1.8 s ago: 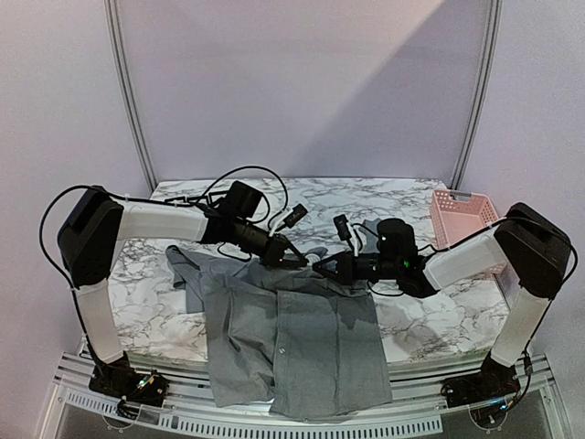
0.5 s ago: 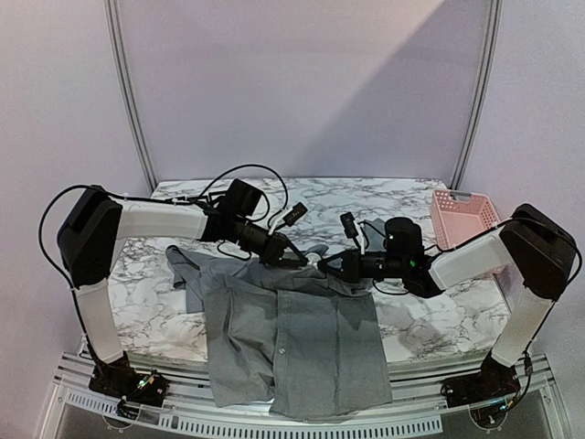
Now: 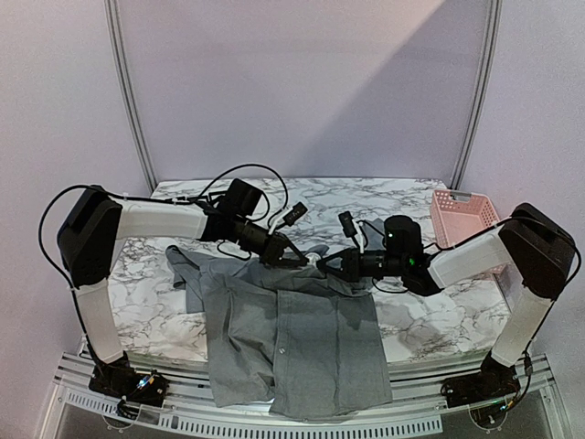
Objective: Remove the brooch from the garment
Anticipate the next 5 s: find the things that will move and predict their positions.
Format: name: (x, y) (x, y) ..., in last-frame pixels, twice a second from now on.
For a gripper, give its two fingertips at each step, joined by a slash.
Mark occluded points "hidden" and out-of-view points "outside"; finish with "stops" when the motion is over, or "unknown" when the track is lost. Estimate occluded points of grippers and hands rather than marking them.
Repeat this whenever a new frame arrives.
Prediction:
round blue-faced brooch: (313, 261) (313, 259) (319, 255) (327, 252) (332, 250) (336, 249) (338, 190) (321, 189) (305, 206) (297, 218) (293, 223)
robot's left gripper: (306, 262)/(307, 263) (303, 256)/(308, 261) (283, 220)/(295, 229) (251, 193)/(274, 203) (233, 177)/(259, 184) (207, 163)/(237, 164) (210, 168)/(239, 174) (267, 205)/(276, 220) (279, 211)/(283, 221) (285, 222)/(287, 225) (288, 223)/(288, 224)
robot's right gripper: (318, 264)/(319, 264) (317, 263)/(318, 263) (318, 257)/(318, 257) (321, 256)/(322, 256) (329, 254)/(329, 254) (339, 251)/(340, 251) (351, 188)/(352, 188) (328, 184)/(329, 184) (309, 216)/(309, 216) (306, 220)/(306, 220) (301, 225)/(301, 225)

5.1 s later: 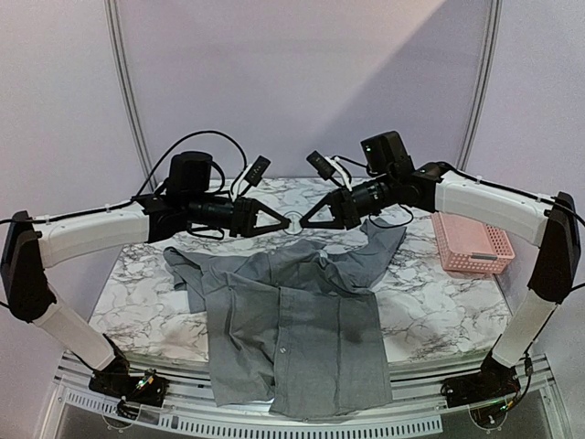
round blue-faced brooch: (292, 223) (292, 220) (278, 198) (277, 193) (278, 195) (280, 200) (280, 203) stops
robot's left gripper: (289, 224)/(289, 224) (287, 221)/(288, 221) (270, 196)/(270, 196) (272, 196)/(272, 196) (273, 197)/(273, 198) (276, 202)/(275, 202) (276, 206)/(276, 206) stops
robot's right gripper: (301, 225)/(301, 225) (303, 225)/(308, 219) (310, 196)/(320, 185) (289, 207)/(298, 196) (283, 208)/(289, 199) (281, 204)/(286, 197) (281, 207)/(286, 199) (282, 216)/(288, 206) (282, 216)/(287, 207) (278, 216)/(283, 209) (277, 213)/(282, 208)

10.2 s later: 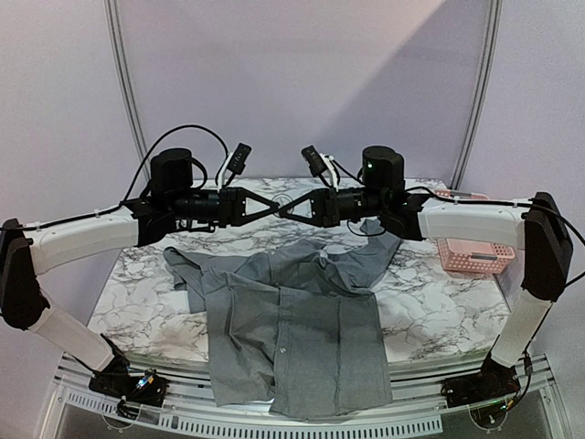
round blue-faced brooch: (283, 206) (284, 205) (285, 208) (283, 212) (270, 208) (234, 212) hidden hidden hidden hidden hidden
robot's left gripper: (277, 208)/(278, 208) (278, 208)/(278, 208) (279, 210)/(279, 210) (277, 213)/(278, 213) (264, 211)/(265, 211) (230, 215)/(231, 215) (205, 218)/(206, 219) (197, 210)/(198, 211) (194, 214)/(195, 215) stops
robot's right gripper: (282, 212)/(282, 212) (283, 212)/(283, 212) (286, 215)/(287, 214) (293, 211)/(294, 211) (299, 203)/(304, 201) (335, 203)/(346, 203) (353, 211)/(365, 211) stops

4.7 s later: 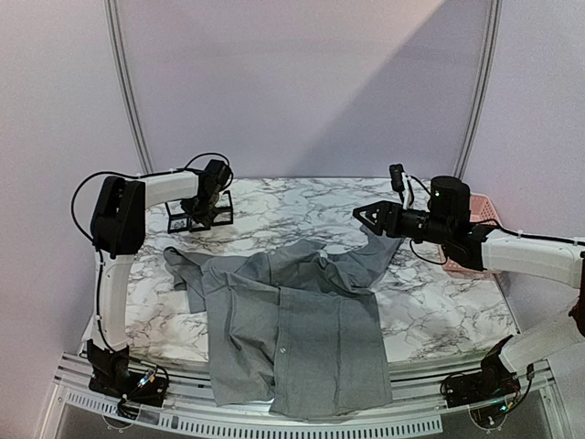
round silvery brooch: (323, 254) (323, 254) (323, 254) (323, 254) (323, 254) (322, 255) (317, 263) (309, 274) stops
robot's left gripper: (192, 215)/(194, 217) (191, 214)/(195, 218) (195, 215)/(208, 224) (186, 203)/(205, 212) (250, 199)/(269, 206) (277, 233)/(295, 240) (287, 260)/(291, 262) (272, 295)/(277, 296) (280, 236)/(296, 242) (279, 248)/(294, 255) (278, 249)/(293, 256)
robot's right gripper: (355, 212)/(366, 214) (355, 214)/(366, 215) (355, 215)/(366, 216) (358, 214)/(370, 216) (345, 229)/(360, 229) (325, 254)/(339, 252) (324, 263)/(331, 262) (330, 282)/(336, 282) (322, 259)/(330, 257) (308, 268)/(316, 266) (308, 275)/(314, 273)

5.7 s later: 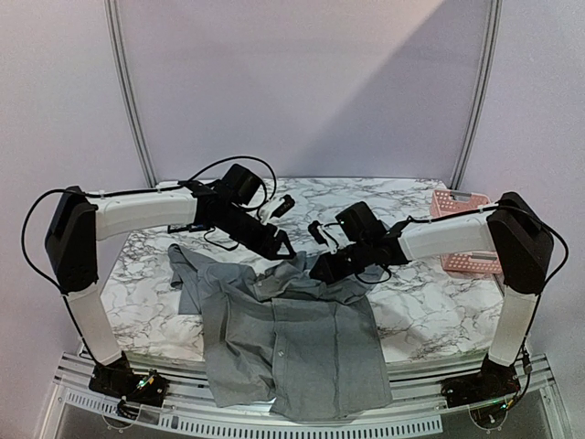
round silvery brooch: (310, 273) (308, 264) (305, 256) stops
robot's left gripper: (278, 249)/(293, 256) (284, 247)/(297, 254) (289, 249)/(298, 256) (290, 254)/(297, 260) (295, 260)/(297, 262) (296, 264)/(296, 265) (298, 266)/(298, 267) (297, 263)/(298, 264) stops
robot's right gripper: (311, 276)/(311, 276) (313, 264)/(314, 263) (310, 258)/(310, 258) (308, 256)/(308, 256) (308, 259)/(308, 259) (308, 262)/(308, 261) (307, 259)/(311, 254) (310, 259)/(315, 253) (308, 261)/(312, 256) (307, 265)/(312, 261) (308, 265)/(311, 263)

